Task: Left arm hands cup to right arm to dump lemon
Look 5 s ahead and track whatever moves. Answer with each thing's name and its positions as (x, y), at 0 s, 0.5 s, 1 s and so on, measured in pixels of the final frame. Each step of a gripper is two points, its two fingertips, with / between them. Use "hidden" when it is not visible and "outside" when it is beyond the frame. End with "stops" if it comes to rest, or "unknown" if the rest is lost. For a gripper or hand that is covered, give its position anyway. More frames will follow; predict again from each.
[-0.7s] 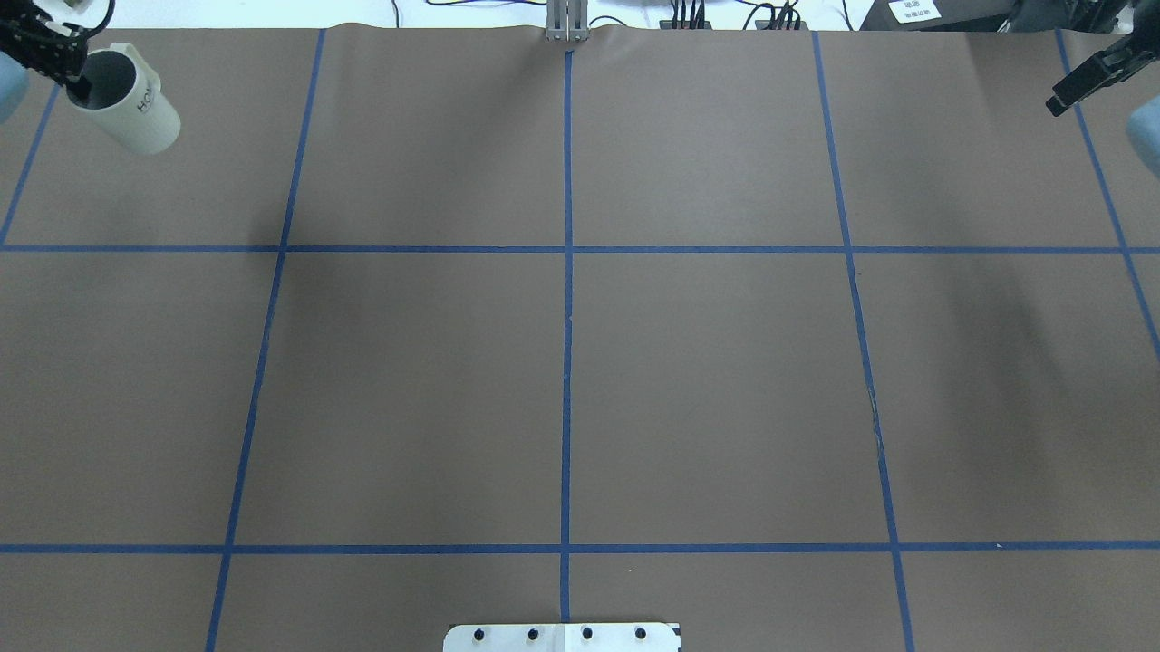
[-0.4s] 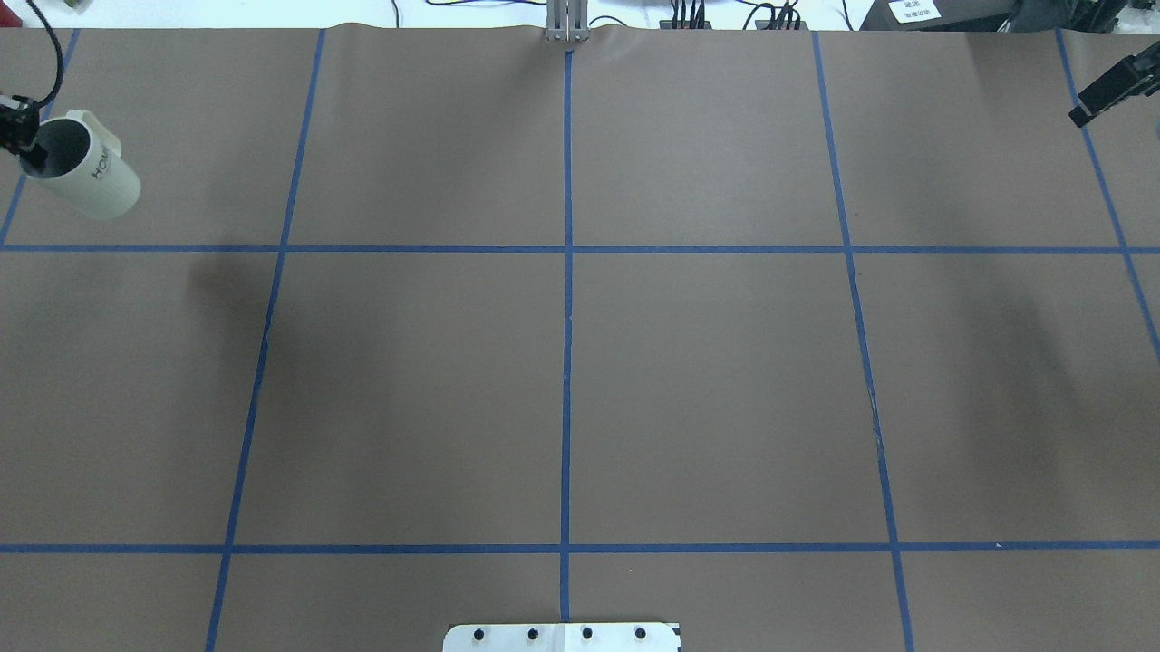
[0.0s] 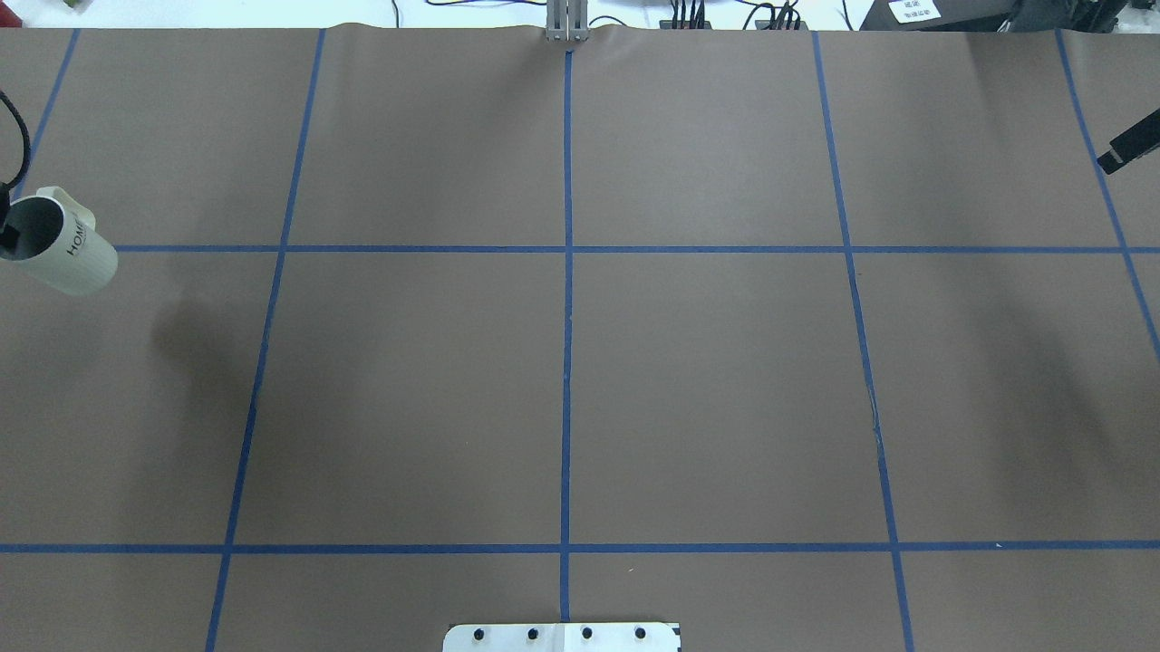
white mug: (60, 243) (78, 286) (87, 327) (89, 346) stops
robot's left gripper: (8, 246)/(11, 246) (39, 312)/(42, 312) (42, 340)/(47, 340) (15, 337)/(64, 338) outside/(65, 304) outside/(44, 218) outside outside outside outside outside
robot's right gripper: (1107, 174)/outside (1128, 210)/outside (1128, 213)/outside (1128, 215)/outside (1131, 219)/outside (1149, 233)/outside outside outside outside outside outside

